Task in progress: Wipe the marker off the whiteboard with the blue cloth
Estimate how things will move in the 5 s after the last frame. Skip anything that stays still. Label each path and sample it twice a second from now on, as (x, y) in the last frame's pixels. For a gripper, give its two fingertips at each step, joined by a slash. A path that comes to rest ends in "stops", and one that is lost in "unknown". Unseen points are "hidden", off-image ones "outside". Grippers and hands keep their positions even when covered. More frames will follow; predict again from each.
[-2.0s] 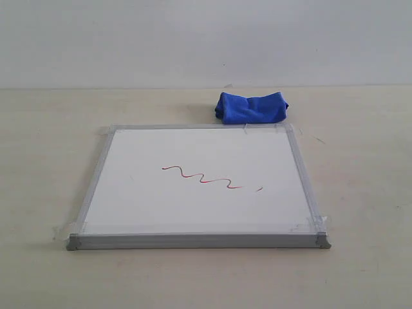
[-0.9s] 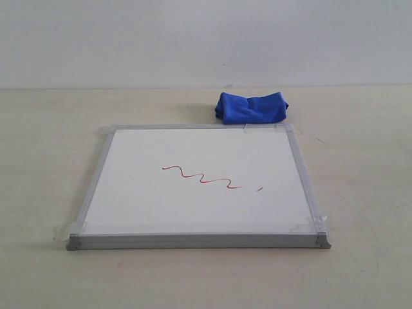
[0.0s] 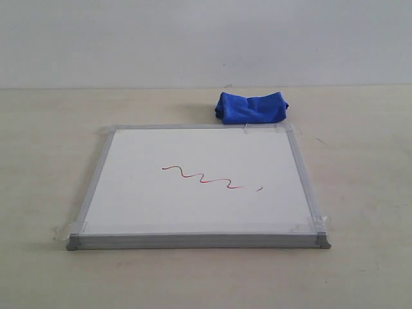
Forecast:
blue cloth: (252, 108) (252, 108) (252, 108) (252, 108) (252, 108) (252, 108) (252, 108) (257, 101) (253, 99) (222, 125) (191, 151)
robot's right gripper: outside outside (284, 24)/(284, 24) (241, 77)/(241, 77) (222, 102)/(250, 89) (220, 106)/(251, 93) (229, 112)/(260, 102) (243, 111)/(247, 110) (253, 60)/(257, 58) (192, 104)/(195, 102) (157, 167)/(161, 164)

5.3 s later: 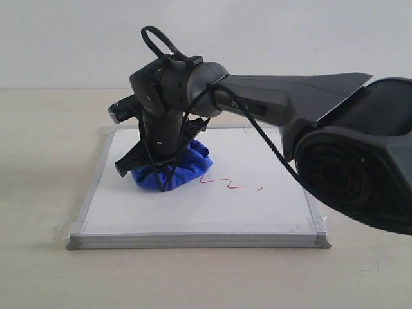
blue cloth: (173, 167) (185, 166) (216, 169) (219, 179) (218, 178) (242, 167) (226, 190) (254, 194) (315, 157) (324, 154) (323, 164)
robot's right gripper: (165, 170)/(169, 168) (185, 169)/(188, 167) (226, 178)/(230, 176) (192, 199)/(196, 196) (209, 177)/(213, 176) (202, 180)/(205, 178) (275, 190)/(279, 189) (249, 200)/(252, 199) (326, 140)/(325, 136) (321, 138)/(318, 135) (321, 158)/(319, 155)

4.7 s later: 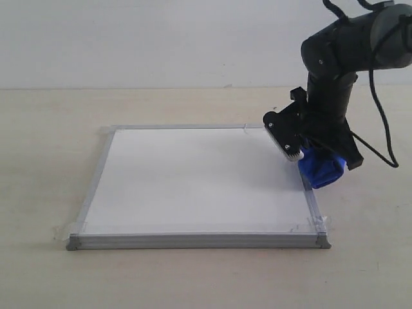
blue cloth: (321, 163) (324, 167) (327, 171) (327, 168) stops
robot's right gripper: (318, 154)/(316, 151) (326, 159)/(323, 156) (321, 174)/(318, 170) (321, 174)/(316, 167) (326, 177)/(310, 142) (326, 127)/(320, 79) (307, 121)/(336, 85) (309, 110)/(310, 109) (325, 148)/(325, 148) (339, 184)/(339, 184) (345, 146)/(345, 146)

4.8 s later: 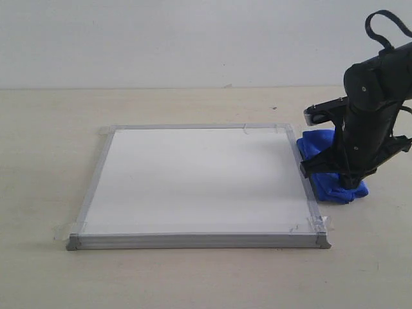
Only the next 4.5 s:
robot's right gripper: (345, 187)/(345, 187) (360, 88)/(360, 88) outside outside outside outside stops

